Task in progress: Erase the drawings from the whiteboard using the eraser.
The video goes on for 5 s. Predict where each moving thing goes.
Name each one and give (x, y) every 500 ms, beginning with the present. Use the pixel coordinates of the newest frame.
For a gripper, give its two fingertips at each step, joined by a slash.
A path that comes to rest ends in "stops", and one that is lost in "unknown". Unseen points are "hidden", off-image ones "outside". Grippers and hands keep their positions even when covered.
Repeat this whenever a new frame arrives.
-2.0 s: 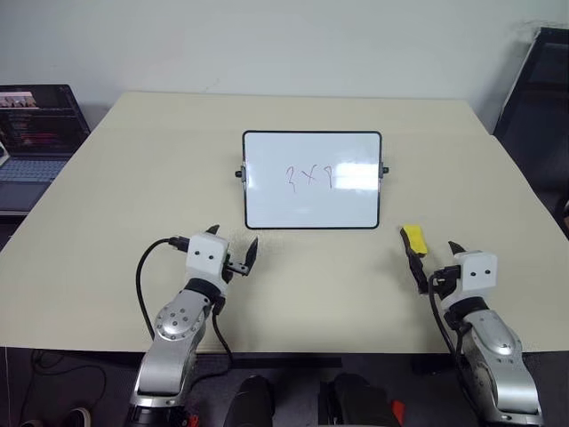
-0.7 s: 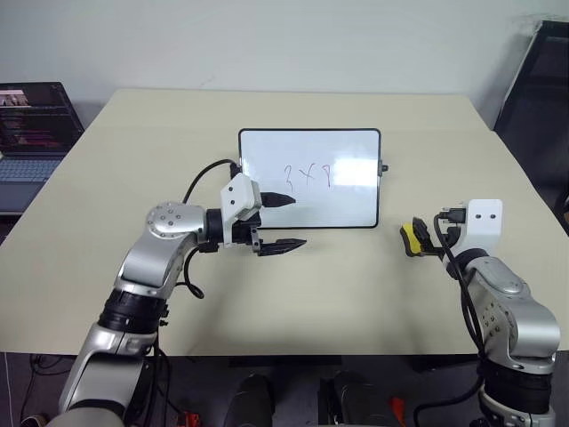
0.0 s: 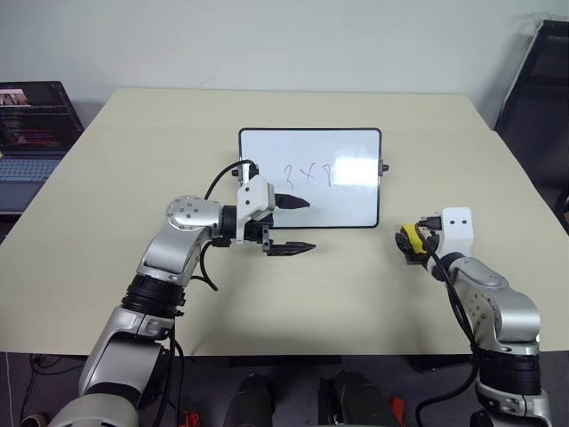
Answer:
yellow and black eraser: (413, 240) (414, 239) (399, 222) (359, 177) (330, 165) (332, 168) (334, 186) (334, 185) (340, 186) (338, 177) (357, 202)
left gripper: (310, 206)/(317, 246) (304, 209)/(313, 247) (286, 199)/(305, 233) (267, 180)/(293, 208) (268, 184)/(293, 212) (267, 187)/(292, 214) (267, 188)/(292, 216) (269, 190)/(294, 219) (271, 192)/(296, 221) (258, 181)/(287, 207) (216, 201)/(251, 216)
right gripper: (397, 233)/(433, 231) (401, 230)/(421, 230) (384, 214)/(404, 213) (343, 174)/(361, 168) (318, 167)/(334, 158) (321, 171)/(337, 161) (323, 189)/(339, 179) (323, 187)/(339, 178) (328, 188)/(344, 179) (322, 176)/(340, 167) (339, 194)/(359, 190)

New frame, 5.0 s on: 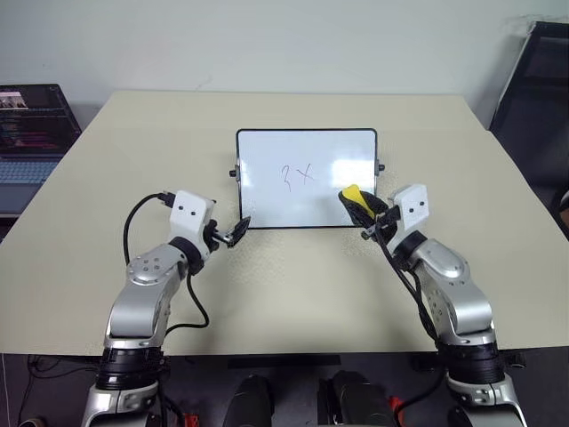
yellow and black eraser: (357, 202) (333, 177) (311, 168) (304, 175) (316, 162) (311, 177) (315, 174) (317, 185) (317, 190) (313, 181) (316, 178)
left gripper: (216, 201)/(251, 216) (222, 190)/(258, 205) (229, 189)/(266, 205) (235, 188)/(272, 206) (236, 189)/(273, 207) (236, 189)/(274, 208) (244, 189)/(276, 210) (246, 189)/(278, 210) (244, 188)/(276, 209) (240, 188)/(273, 208) (237, 188)/(270, 207)
right gripper: (339, 194)/(359, 190) (316, 174)/(335, 166) (298, 170)/(316, 160) (293, 178)/(309, 167) (305, 165)/(320, 154) (301, 181)/(315, 169) (304, 178)/(318, 166) (307, 189)/(320, 176) (307, 194)/(320, 181) (302, 185)/(316, 172) (304, 182)/(317, 169)

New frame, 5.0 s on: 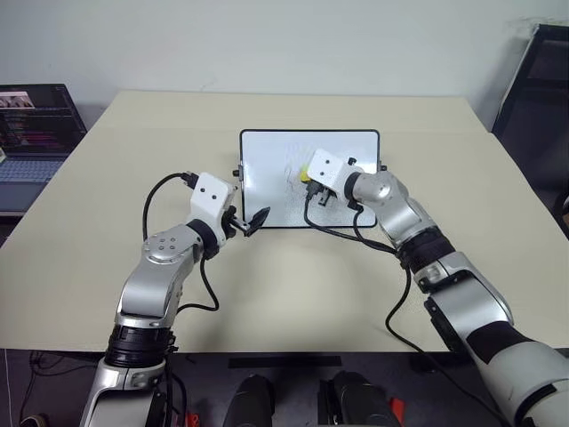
yellow and black eraser: (316, 178) (342, 181) (354, 223) (322, 189) (294, 170) (297, 171) (300, 181) (301, 179) (302, 177) (309, 188) (345, 204)
left gripper: (237, 188)/(270, 207) (231, 187)/(265, 206) (213, 192)/(250, 206) (219, 182)/(255, 199) (223, 187)/(258, 205) (226, 192)/(260, 210) (230, 196)/(264, 213) (231, 194)/(265, 212) (232, 193)/(265, 211) (238, 193)/(272, 213) (275, 199)/(299, 228)
right gripper: (304, 182)/(317, 169) (325, 180)/(343, 172) (334, 219)/(355, 213) (305, 189)/(324, 179) (281, 173)/(297, 161) (287, 176)/(300, 163) (290, 185)/(302, 172) (292, 184)/(302, 170) (293, 184)/(302, 168) (299, 195)/(308, 180) (330, 204)/(348, 195)

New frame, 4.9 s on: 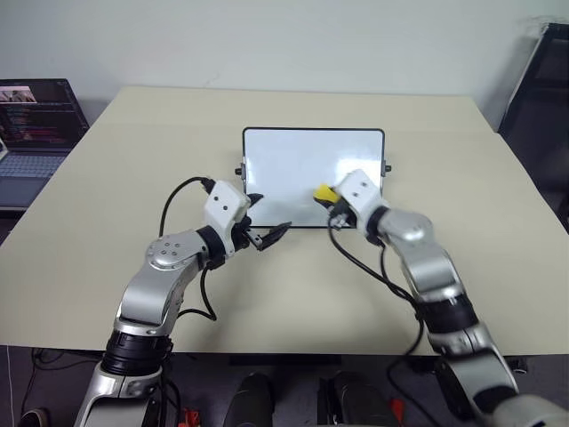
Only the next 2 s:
yellow and black eraser: (330, 197) (405, 231) (409, 228) (413, 224) (410, 222)
left gripper: (264, 196)/(292, 222) (320, 212)/(331, 248) (332, 211)/(342, 247) (343, 209)/(352, 247) (317, 204)/(334, 236)
right gripper: (314, 197)/(333, 188) (393, 229)/(412, 223) (392, 219)/(419, 218) (391, 210)/(427, 214) (374, 207)/(417, 205)

